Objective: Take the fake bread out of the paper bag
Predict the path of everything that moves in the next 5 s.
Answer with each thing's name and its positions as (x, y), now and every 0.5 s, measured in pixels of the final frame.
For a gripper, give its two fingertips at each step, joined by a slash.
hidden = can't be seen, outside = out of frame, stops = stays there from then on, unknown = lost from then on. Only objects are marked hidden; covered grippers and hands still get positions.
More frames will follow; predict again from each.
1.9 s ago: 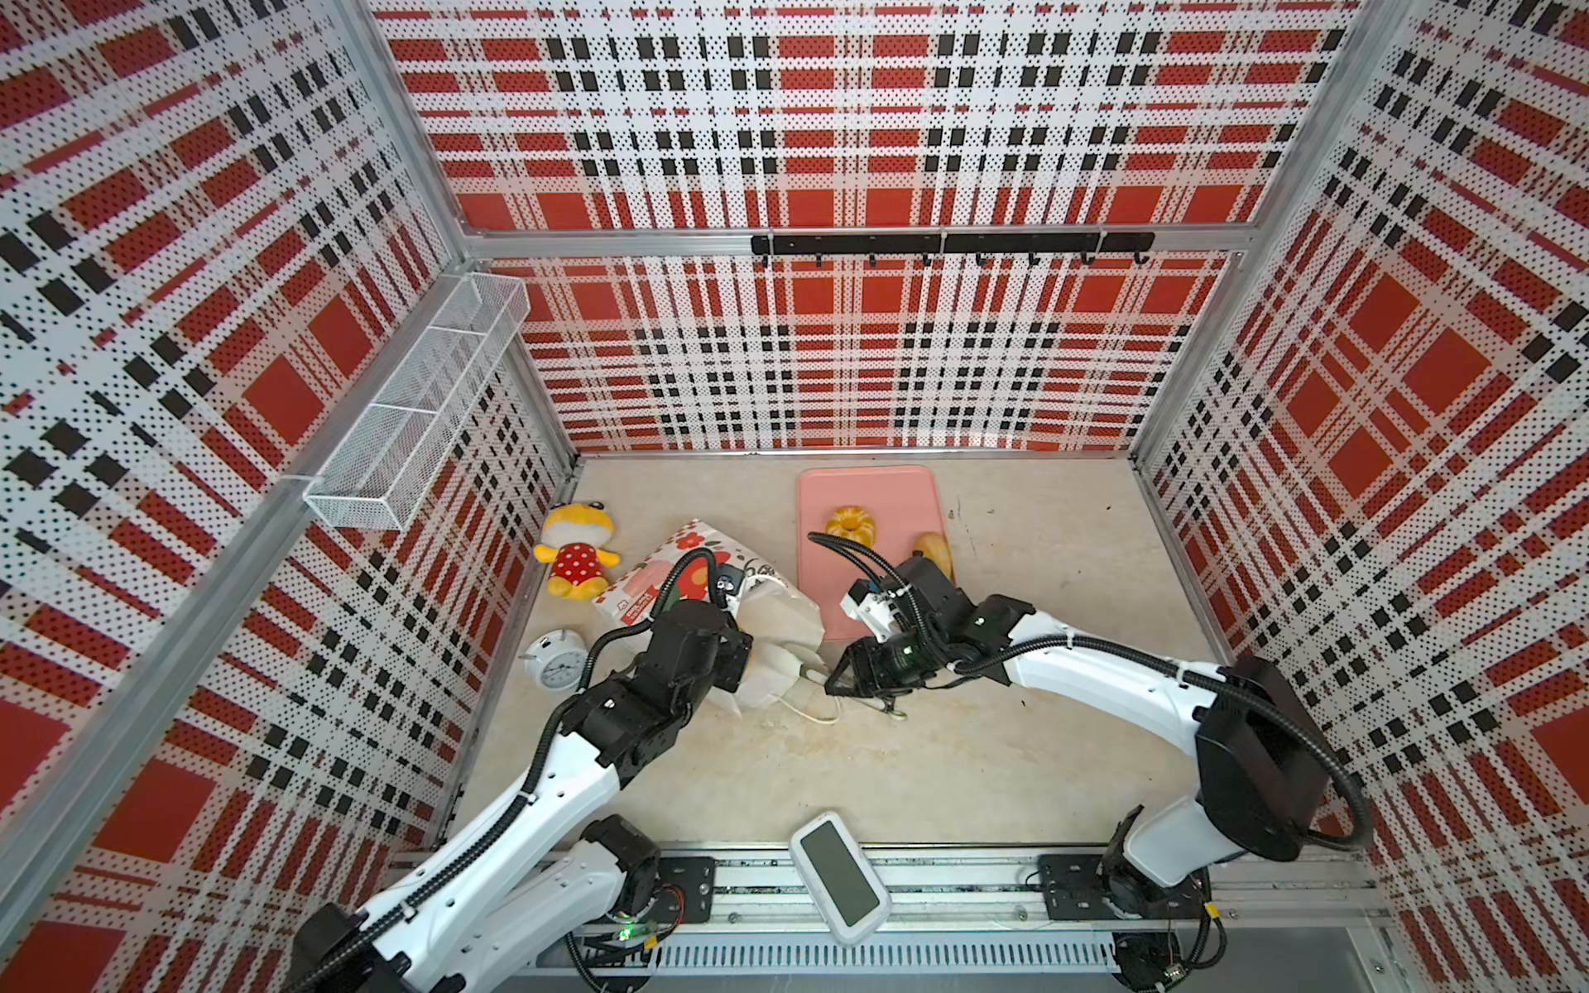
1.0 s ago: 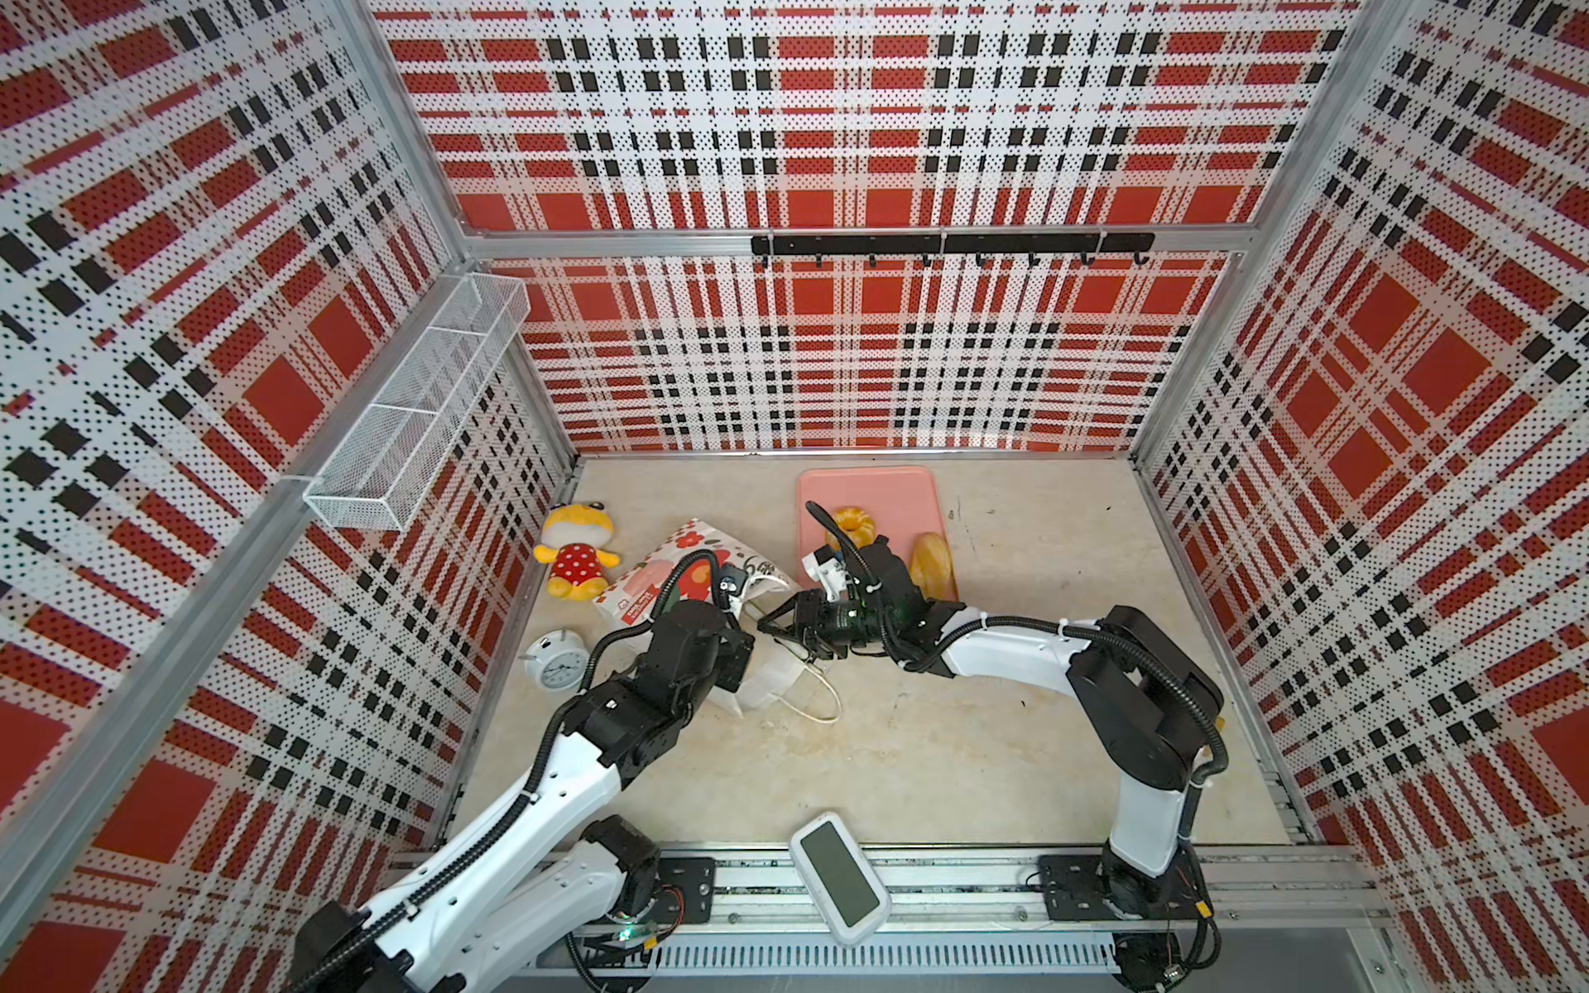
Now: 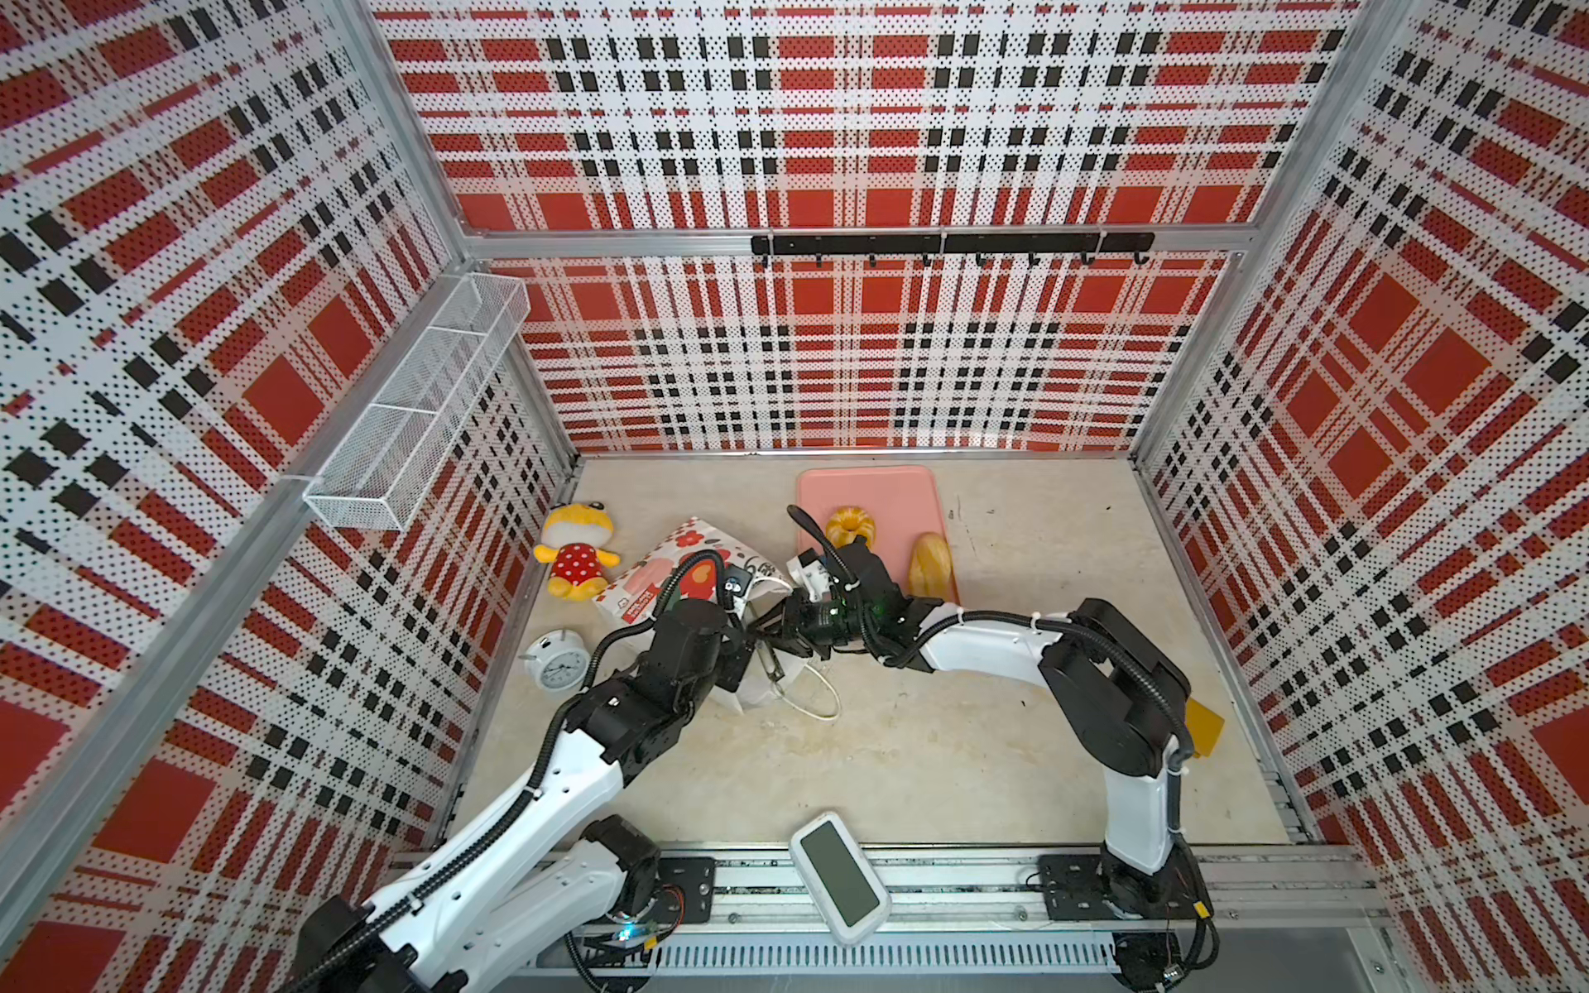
fluted ring bread: hidden (752, 606) (767, 601) (822, 557) (878, 513) (903, 502) (906, 499) (900, 509) stops
white-tipped tongs: (752, 626) (794, 638) (822, 655) (870, 615) (919, 570) (936, 538) (935, 528) (930, 528) (903, 570) (870, 623) (838, 675)
robot's left gripper: (732, 619)/(732, 619) (731, 618)/(731, 618) (720, 606)/(720, 606) (715, 575)/(715, 575) (715, 582)/(716, 582) (723, 592)/(724, 593) (730, 601)/(731, 602) (735, 608)/(735, 608) (738, 611)/(738, 611) stops
robot's right gripper: (747, 632)/(753, 637) (790, 646)/(797, 649) (816, 658)/(824, 660) (848, 651)/(858, 652) (912, 583)/(922, 583) (931, 548)/(941, 547) (929, 541)/(939, 539) (923, 540)/(941, 537) (923, 525)/(942, 522) (920, 622)/(936, 622) (838, 702)/(854, 696)

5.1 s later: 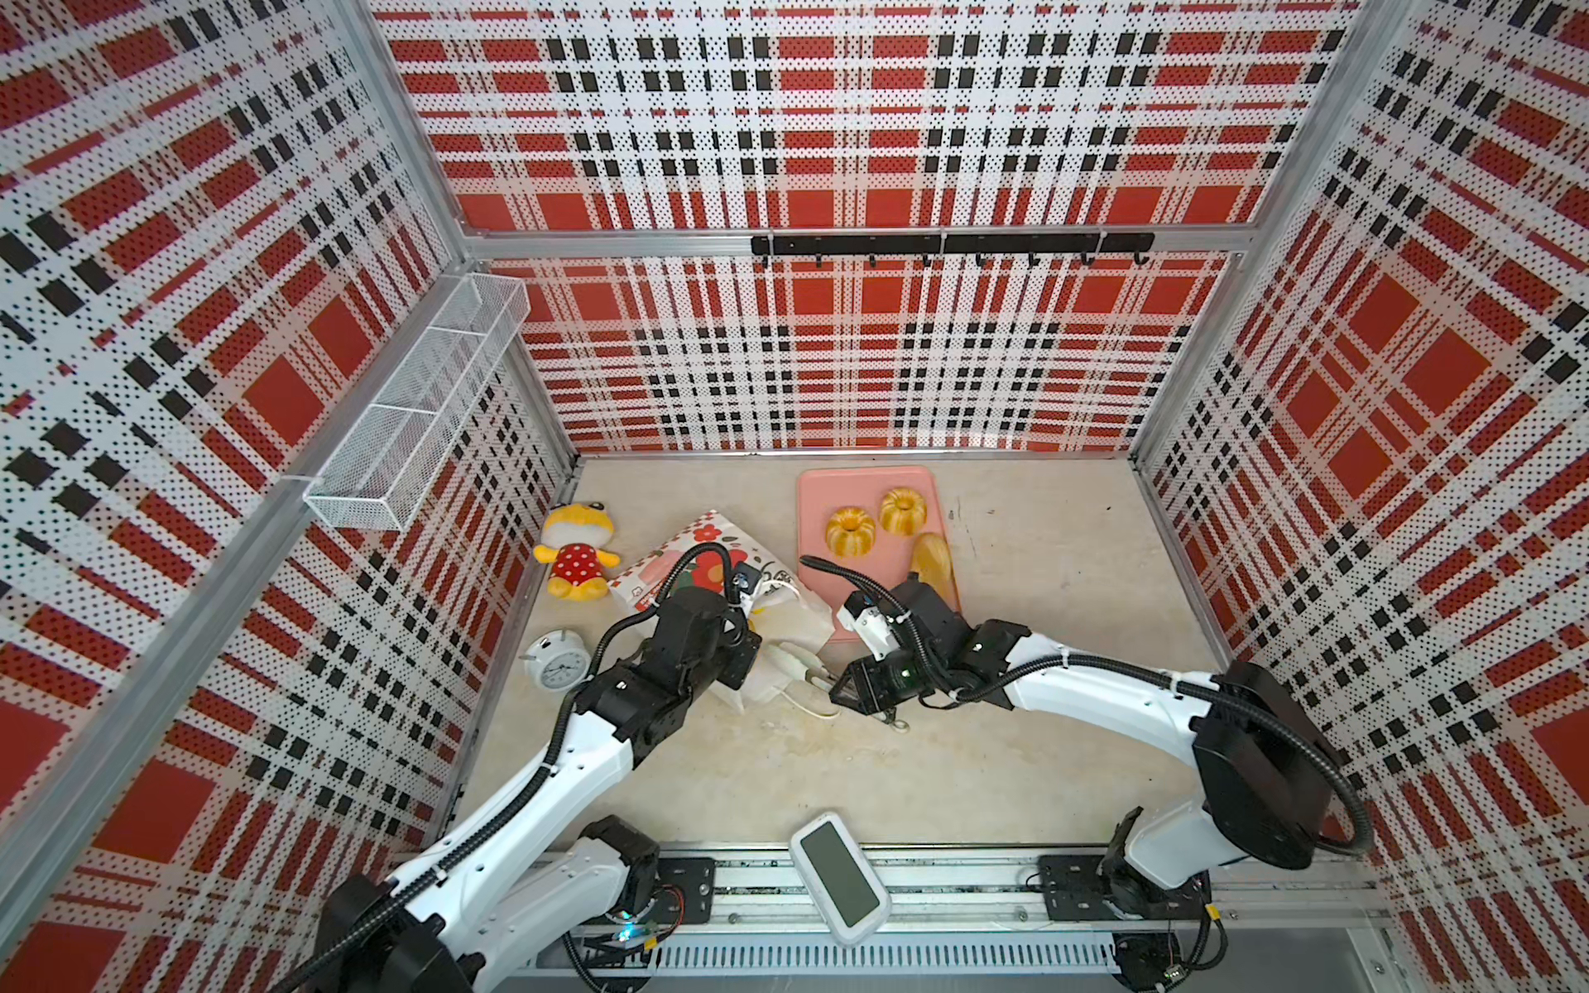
ridged yellow bread roll: hidden hidden hidden hidden (767, 640) (798, 621) (837, 597) (876, 573) (864, 583) (849, 586) (871, 593)
white-tipped tongs: (832, 685) (808, 653) (791, 629) (796, 634) (815, 671) (844, 666) (875, 648) (906, 631) (889, 638) (876, 631) (906, 638)
robot's right gripper: (832, 698)/(849, 692) (802, 656)/(823, 649) (787, 634)/(810, 625) (794, 646)/(802, 643) (808, 677)/(816, 676) (866, 734)/(873, 733) (916, 700)/(924, 701) (900, 641)/(907, 646) (882, 642)/(888, 648) (874, 638)/(888, 653) (901, 643)/(919, 657)

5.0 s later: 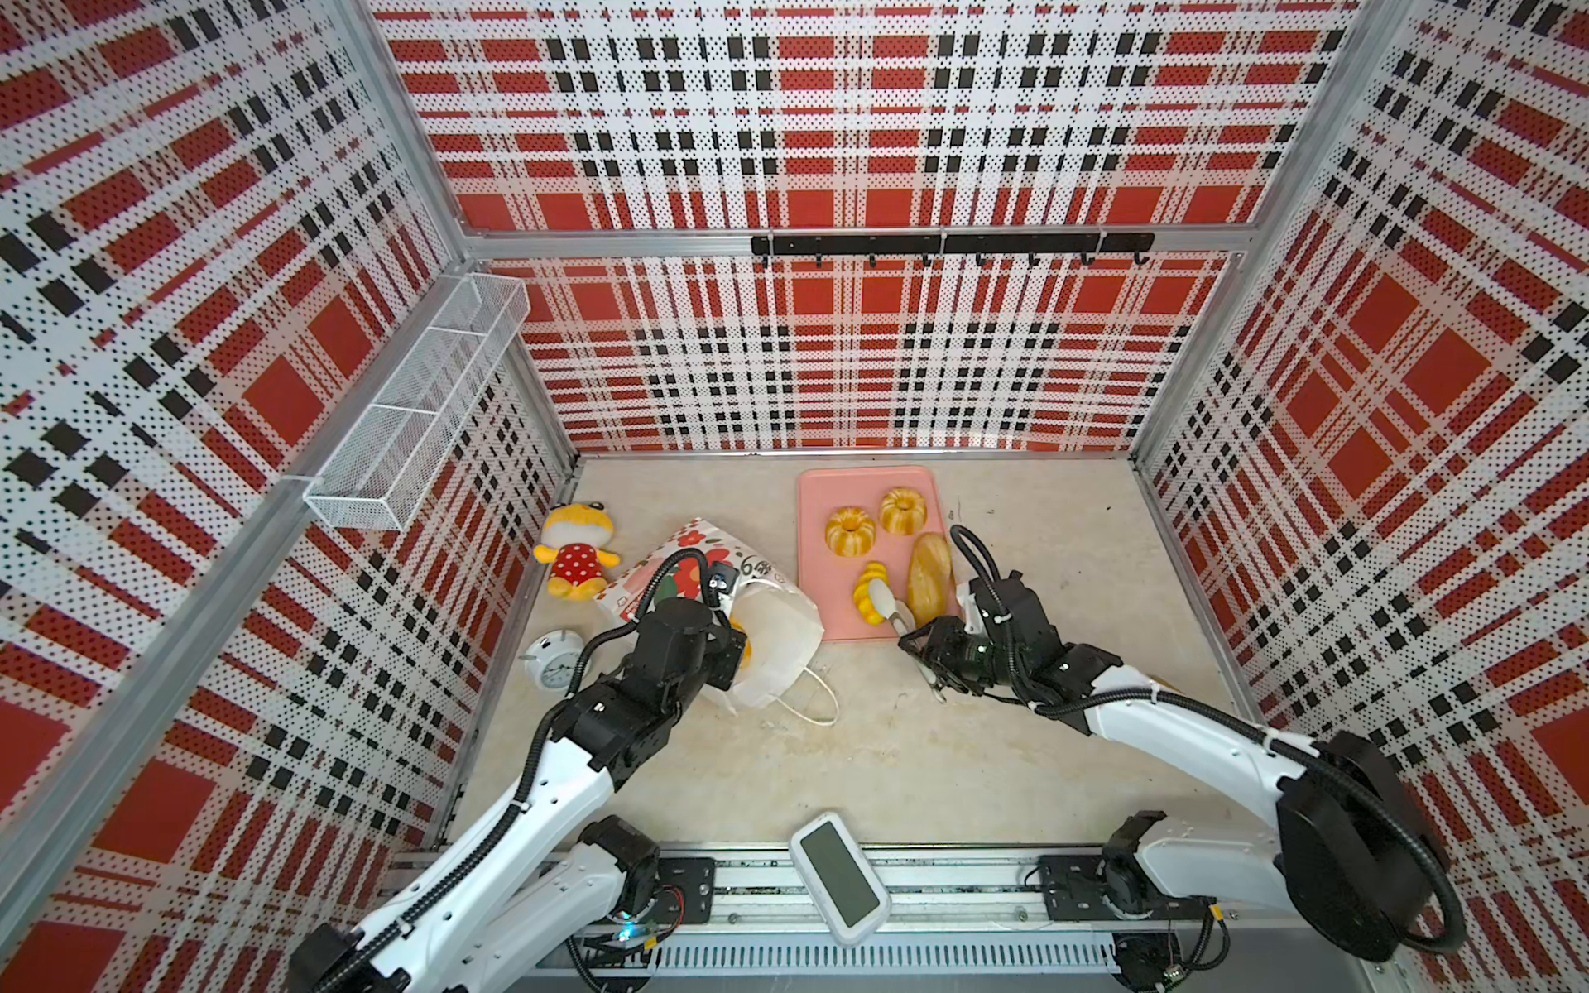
floral paper bag: (720, 613) (720, 613) (719, 613) (715, 611) (713, 611) (709, 611) (702, 611) (698, 611) (702, 611) (700, 601) (697, 588)
long twisted bread: (725, 638) (725, 638) (724, 637) (720, 633) hidden hidden hidden hidden (730, 636) (757, 633) (791, 629)
white-tipped tongs: (906, 638) (888, 645) (865, 660) (819, 708) (785, 683) (786, 674) (777, 680) (769, 681) (790, 682) (827, 690) (868, 699)
robot's left gripper: (725, 617)/(726, 617) (726, 617)/(726, 617) (721, 625)/(721, 625) (725, 629)/(725, 630) (725, 630)/(725, 630) (725, 631)/(725, 631) (726, 632)/(726, 632) (725, 632)/(725, 632) (725, 632)/(725, 632) (720, 622)/(720, 622) (700, 588)/(700, 588)
robot's right gripper: (901, 643)/(919, 657) (884, 595)/(894, 601) (862, 680)/(876, 680) (816, 716)/(834, 720) (784, 692)/(802, 694) (784, 680)/(806, 675) (774, 695)/(798, 687) (763, 694)/(780, 689) (790, 697)/(800, 695) (824, 711)/(835, 709) (864, 710)/(875, 707)

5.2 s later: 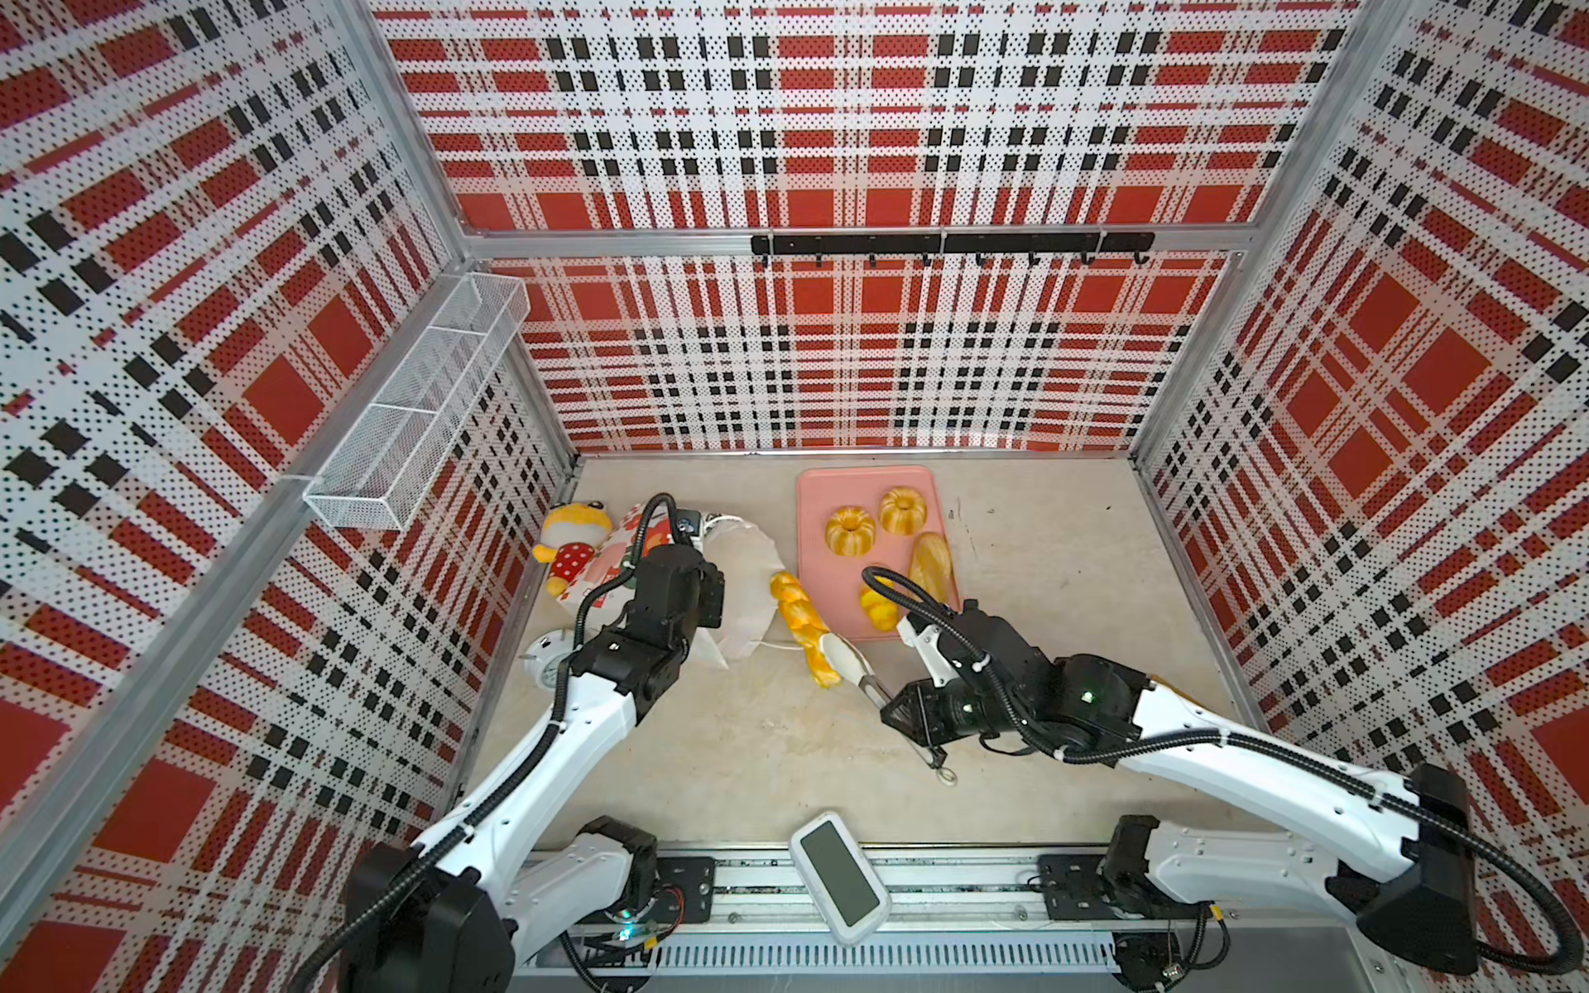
floral paper bag: (695, 583) (716, 610) (722, 630) (720, 638) (720, 640) (720, 640) (720, 640) (720, 640) (719, 639) stops
long twisted bread: (804, 628) (840, 573) (830, 547) (817, 536) stops
white-tipped tongs: (884, 703) (898, 646) (872, 611) (852, 593) (850, 585) (849, 584) (847, 584) (853, 581) (863, 584) (871, 650) (831, 719)
robot's left gripper: (693, 569)/(693, 569) (704, 597)/(704, 597) (710, 625)/(711, 625) (706, 643)/(706, 643) (713, 647)/(713, 647) (713, 647)/(713, 647) (711, 647)/(712, 647) (711, 646)/(712, 647) (711, 646)/(711, 646) (715, 640)/(716, 640) (725, 641)/(726, 642)
robot's right gripper: (884, 716)/(895, 713) (927, 654)/(939, 653) (871, 619)/(883, 620) (842, 603)/(853, 605) (843, 587)/(853, 589) (839, 577)/(850, 579) (842, 591)/(860, 596) (841, 589)/(864, 596) (855, 587)/(878, 594) (876, 649)/(893, 652) (832, 734)/(849, 735)

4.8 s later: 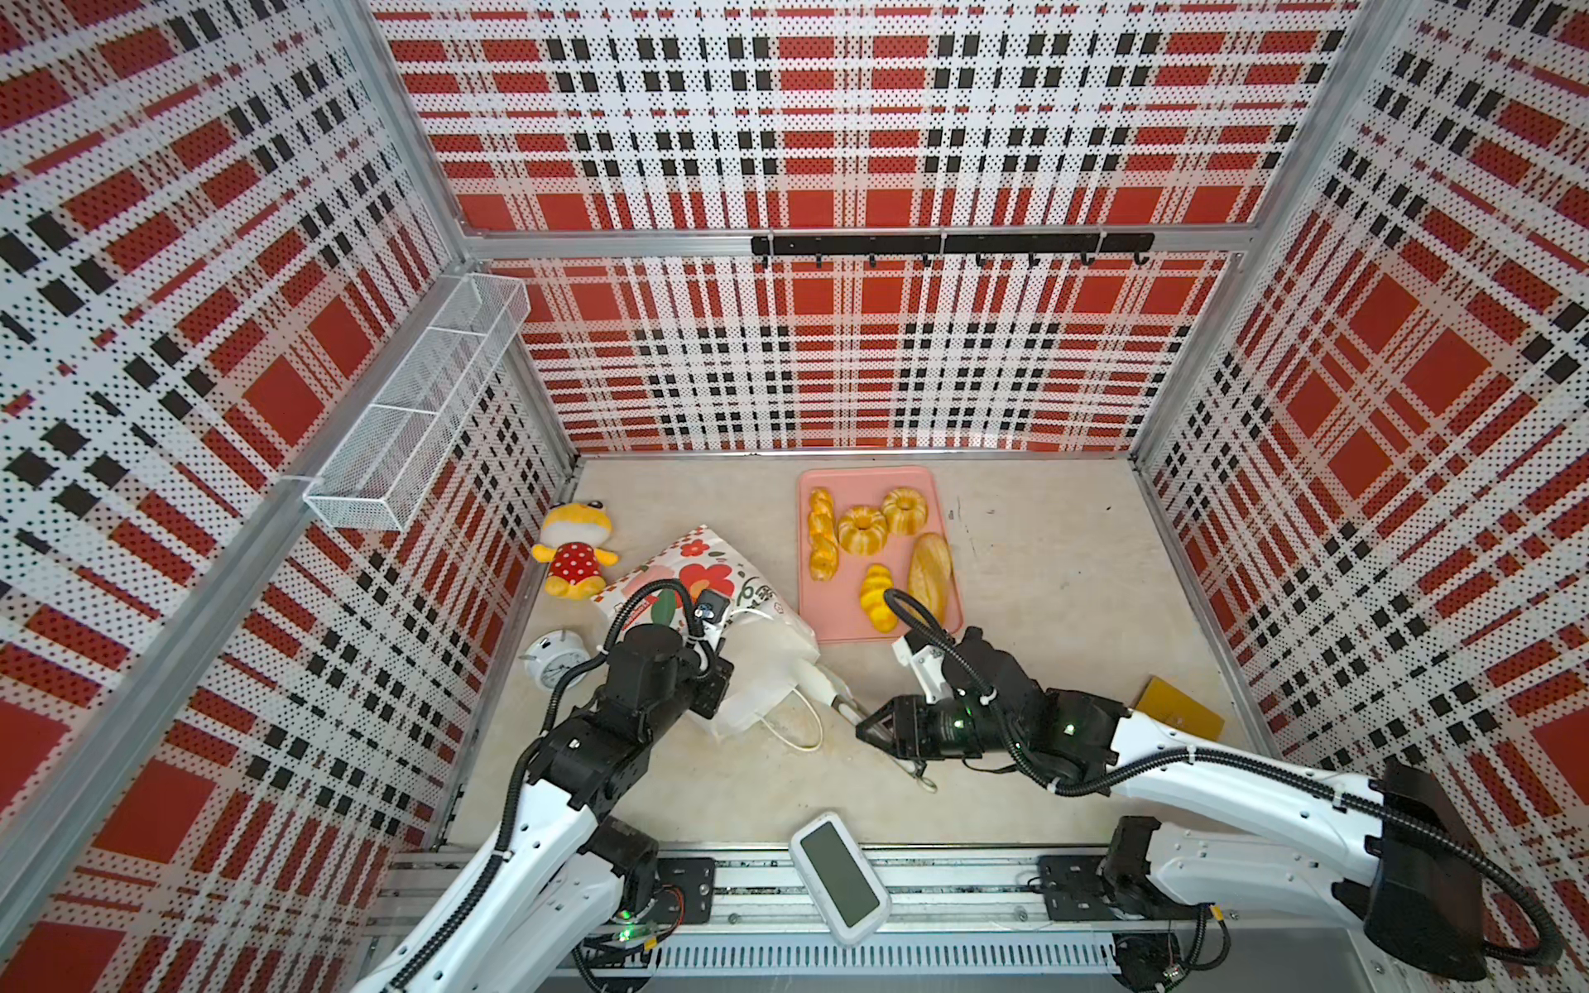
white-tipped tongs: (862, 725) (785, 710) (780, 707) (776, 703) (809, 705) (757, 732) (737, 708) (737, 698) (752, 693) (770, 698) (811, 717)
robot's right gripper: (860, 730)/(877, 731) (785, 719)/(802, 721) (753, 701)/(769, 706) (756, 697)/(763, 700) (808, 710)/(816, 711) (754, 735)/(765, 738) (734, 707)/(746, 713) (730, 694)/(744, 702) (746, 693)/(751, 697) (764, 700)/(769, 703) (802, 726)/(809, 727)

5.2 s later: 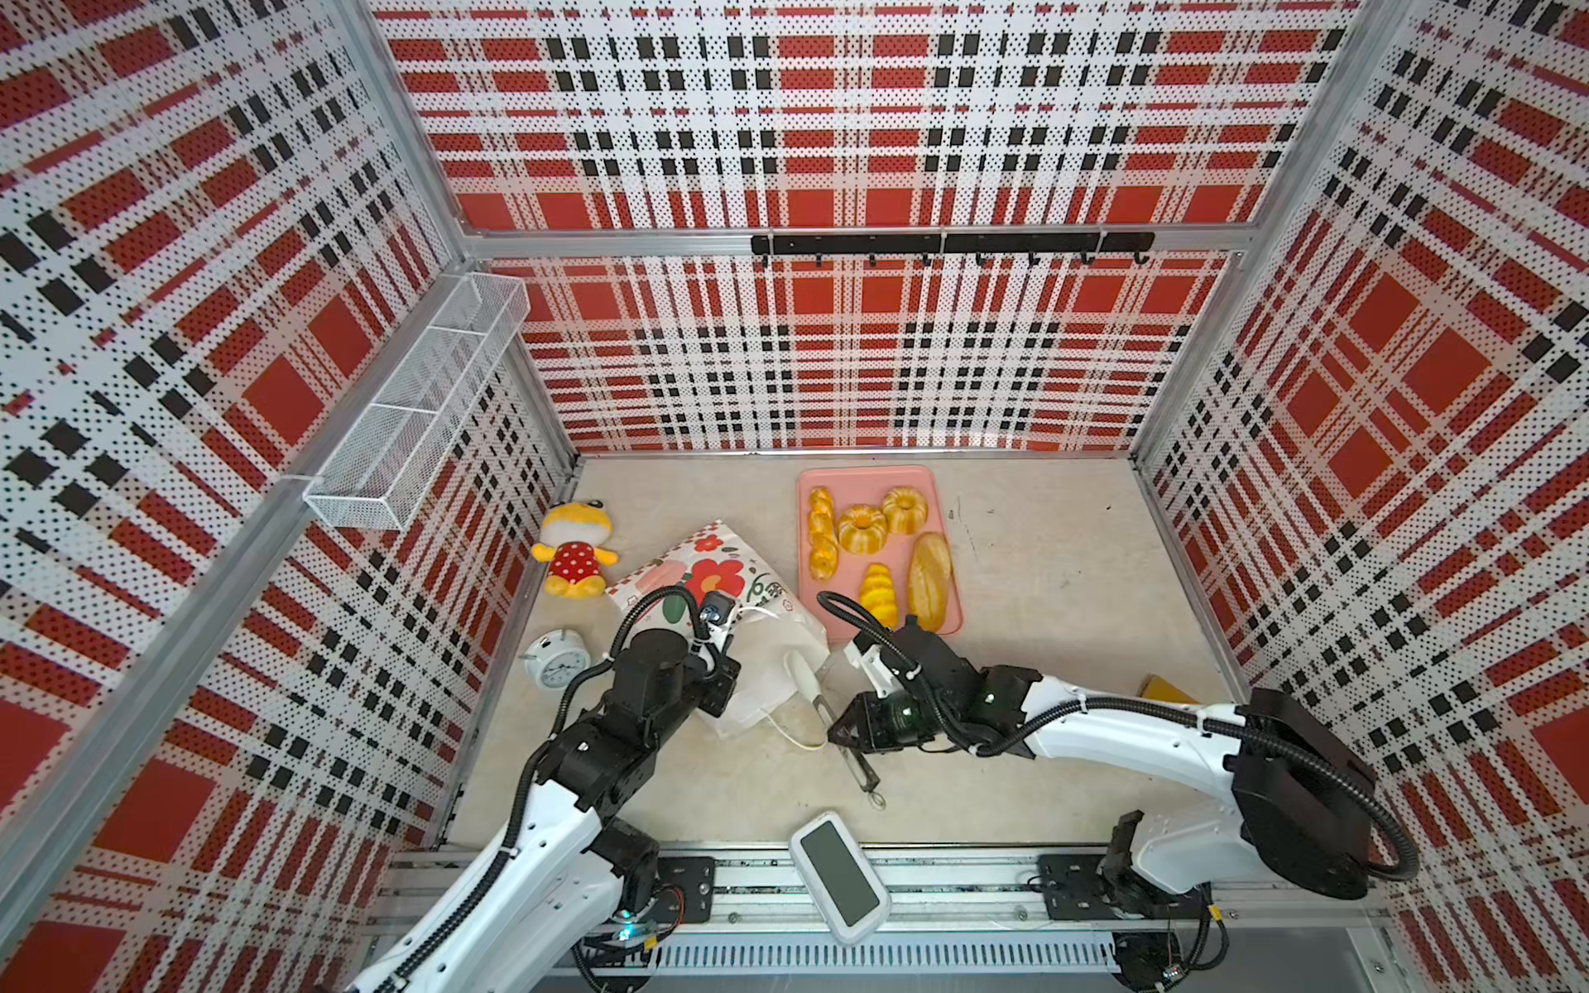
white-tipped tongs: (834, 727) (857, 731) (866, 729) (844, 712) (805, 689) (765, 667) (759, 657) (760, 650) (762, 643) (777, 664) (814, 710)
robot's right gripper: (831, 736)/(839, 736) (856, 744)/(872, 741) (866, 740)/(886, 736) (854, 727)/(875, 723) (790, 692)/(805, 697) (754, 665)/(763, 675) (749, 657)/(757, 671) (749, 650)/(757, 669) (760, 641)/(762, 647) (759, 671)/(762, 677) (832, 716)/(838, 721)

